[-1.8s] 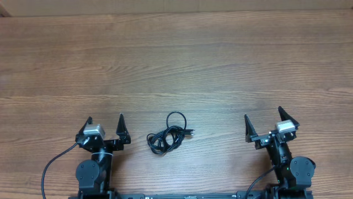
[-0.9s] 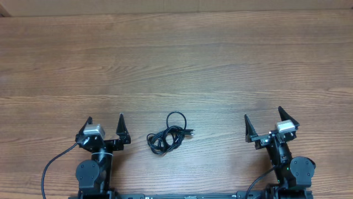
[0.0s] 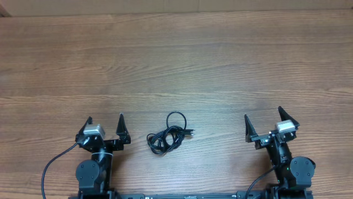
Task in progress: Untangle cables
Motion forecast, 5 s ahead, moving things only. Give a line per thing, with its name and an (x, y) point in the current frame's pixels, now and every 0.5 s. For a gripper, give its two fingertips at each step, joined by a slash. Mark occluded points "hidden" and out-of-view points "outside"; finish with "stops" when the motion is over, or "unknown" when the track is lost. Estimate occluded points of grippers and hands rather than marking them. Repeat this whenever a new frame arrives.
robot's left gripper: (92, 118)/(121, 115) (92, 118)/(121, 115) (92, 118)/(121, 115) (92, 118)/(121, 115) (92, 118)/(121, 115) (90, 121)/(118, 116) (84, 113)/(114, 107) (83, 107)/(114, 101) (94, 102)/(123, 97) (93, 98)/(123, 93) (101, 90)/(131, 86)

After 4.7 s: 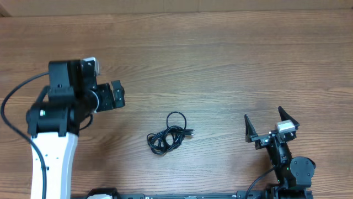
tangled black cable bundle: (169, 136) (169, 136) (169, 136) (169, 136) (169, 136) (169, 136) (169, 136) (169, 136) (173, 137) (178, 104) (181, 105)
robot's left gripper: (93, 95)/(123, 90) (105, 87)/(134, 84) (105, 83)/(135, 79) (115, 87)/(143, 88) (133, 107)/(158, 113) (140, 135)/(163, 139) (135, 142)/(159, 142) (148, 141)/(160, 141) (157, 141)/(157, 141) (161, 98)/(161, 98) (164, 105)/(164, 105)

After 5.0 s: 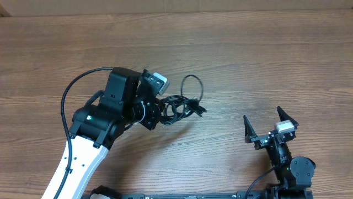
tangled black cable bundle: (181, 105) (199, 119) (211, 125) (214, 119) (211, 108) (204, 90) (214, 85) (228, 90) (240, 98) (246, 104) (244, 106)
robot's left gripper: (164, 105)/(164, 105) (179, 114)/(179, 114) (191, 116)/(191, 116) (192, 107)/(193, 107) (193, 103)/(193, 103) (184, 88)/(184, 88) (195, 88)/(196, 88) (211, 93)/(211, 94) (220, 99)/(221, 99) (222, 105)/(222, 105) (213, 100)/(229, 114)
robot's right gripper: (246, 116)/(276, 107) (237, 122)/(259, 113) (238, 127)/(261, 113) (228, 136)/(246, 112) (226, 147)/(239, 117) (230, 131)/(248, 109) (233, 130)/(244, 111) (239, 114)/(240, 113) stops

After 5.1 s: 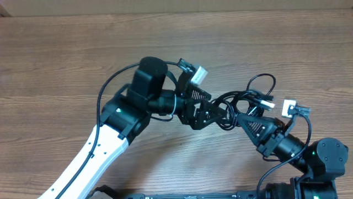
tangled black cable bundle: (243, 106) (236, 115) (233, 117) (232, 117) (231, 116) (232, 109) (232, 102) (232, 100) (230, 102) (223, 97) (220, 95)
robot's left gripper: (212, 98)/(227, 114) (220, 96)/(225, 124) (225, 99)/(227, 131) (232, 105)/(234, 135) (233, 115)/(233, 116) (231, 107)/(231, 107) (235, 103)/(236, 104) (238, 104)/(238, 105) (233, 103)/(233, 104) (228, 99)/(228, 100) (221, 87)/(222, 87)
robot's right gripper: (238, 115)/(238, 115) (232, 127)/(232, 127) (231, 128)/(232, 128) (231, 129)/(231, 129) (227, 140)/(235, 117) (233, 120)/(245, 111) (238, 113)/(251, 112) (236, 108)/(248, 109) (239, 106)/(253, 111) (239, 105)/(255, 110) (230, 115)/(244, 108)

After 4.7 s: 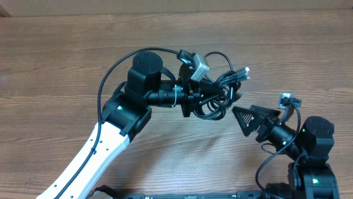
tangled black cable bundle: (220, 93) (220, 97) (221, 102) (223, 104) (225, 108) (224, 108) (216, 103) (216, 100) (220, 106) (223, 112) (220, 107)
robot's left gripper: (223, 90)/(224, 91) (222, 91)/(222, 92) (226, 102)/(226, 102) (228, 104)/(229, 104) (232, 110)/(232, 110) (230, 109)/(230, 109) (219, 102)/(219, 102) (219, 97)/(219, 97) (223, 102)/(223, 102) (228, 113)/(228, 113) (225, 106)/(225, 106)
robot's right gripper: (233, 110)/(249, 107) (229, 116)/(243, 107) (230, 114)/(244, 107) (230, 114)/(245, 108) (231, 114)/(245, 109) (232, 114)/(248, 111) (240, 108)/(258, 111) (226, 123)/(242, 109) (227, 120)/(240, 108) (237, 110)/(253, 114) (232, 115)/(251, 111)

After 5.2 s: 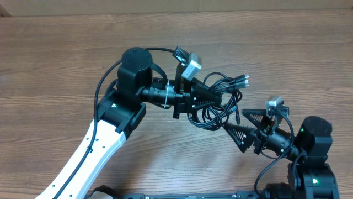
tangled black cable bundle: (217, 103) (221, 104) (227, 105) (233, 119) (226, 119) (215, 115) (213, 116) (217, 120) (220, 123) stops
robot's left gripper: (221, 100)/(222, 100) (223, 100)/(223, 100) (232, 102)/(232, 102) (241, 122)/(241, 122) (227, 118)/(227, 118) (212, 106)/(212, 106) (220, 119)/(220, 120) (227, 123)/(227, 123) (221, 106)/(219, 128) (206, 103)/(201, 121) (211, 115)/(211, 121)
robot's right gripper: (226, 125)/(242, 111) (230, 115)/(241, 105) (230, 114)/(240, 105) (242, 107)/(257, 115) (237, 105)/(253, 104) (226, 129)/(234, 108) (226, 132)/(231, 114) (227, 130)/(228, 124) (228, 128)/(228, 127) stops

